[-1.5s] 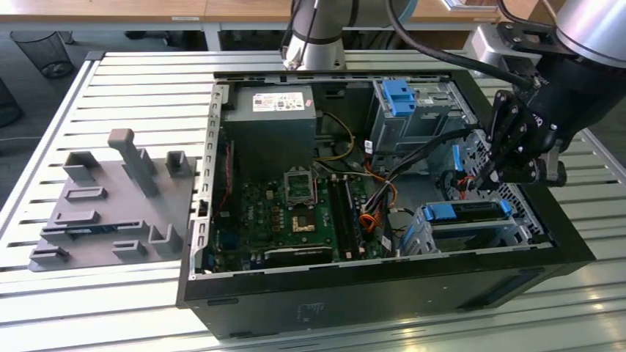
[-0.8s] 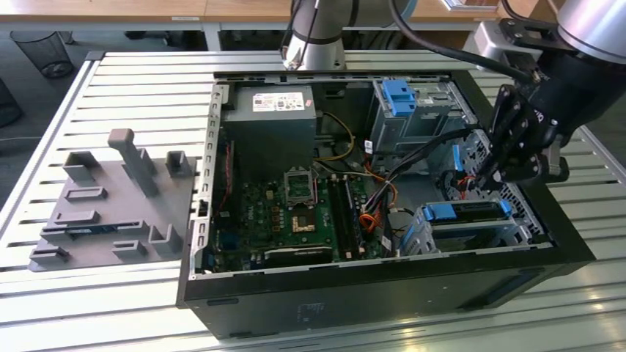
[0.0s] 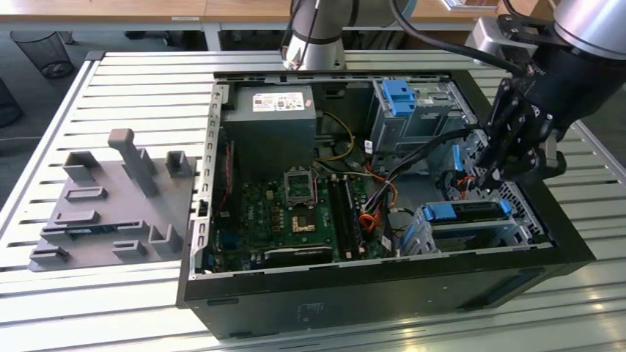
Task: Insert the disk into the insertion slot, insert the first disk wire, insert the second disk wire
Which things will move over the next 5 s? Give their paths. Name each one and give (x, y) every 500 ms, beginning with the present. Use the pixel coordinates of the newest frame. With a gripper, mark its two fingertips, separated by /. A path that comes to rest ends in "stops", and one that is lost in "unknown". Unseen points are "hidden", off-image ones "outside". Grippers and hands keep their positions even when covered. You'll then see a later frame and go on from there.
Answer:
gripper: (483, 167)/(488, 185) (482, 168)/(486, 186) (481, 170)/(487, 188) (482, 172)/(488, 189) (484, 179)/(487, 187) (485, 181)/(487, 185) (485, 181)/(487, 186) (486, 185)/(489, 189) (487, 187)/(489, 191) (487, 189)/(489, 193) (487, 192)/(490, 196)

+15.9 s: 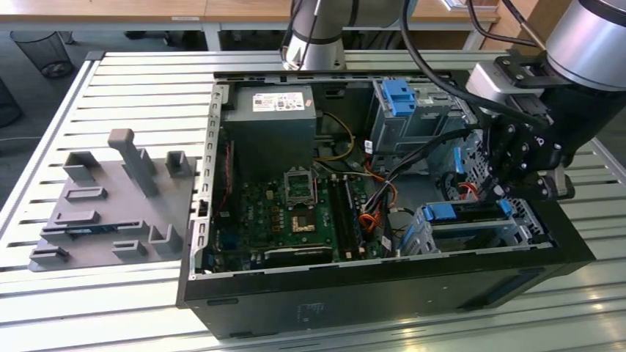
gripper: (486, 195)/(488, 199) (480, 196)/(483, 199) (472, 196)/(474, 200) (466, 193)/(468, 196) (464, 189)/(465, 193) (462, 185)/(463, 189) (460, 181)/(462, 185) (458, 177)/(460, 181) (455, 170)/(457, 175) (452, 166)/(456, 174) (450, 164)/(457, 176)

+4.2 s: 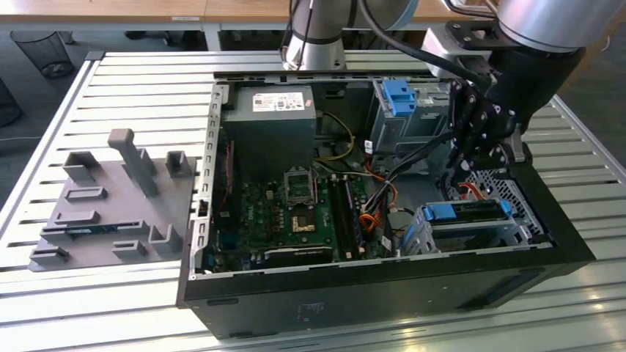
gripper: (453, 167)/(457, 175) (451, 165)/(456, 174) (450, 164)/(457, 177) (451, 167)/(457, 179) (451, 170)/(457, 182) (451, 172)/(457, 185) (451, 174)/(457, 187) (452, 175)/(458, 188) (453, 177)/(459, 189) (453, 179)/(459, 190) (455, 183)/(457, 186)

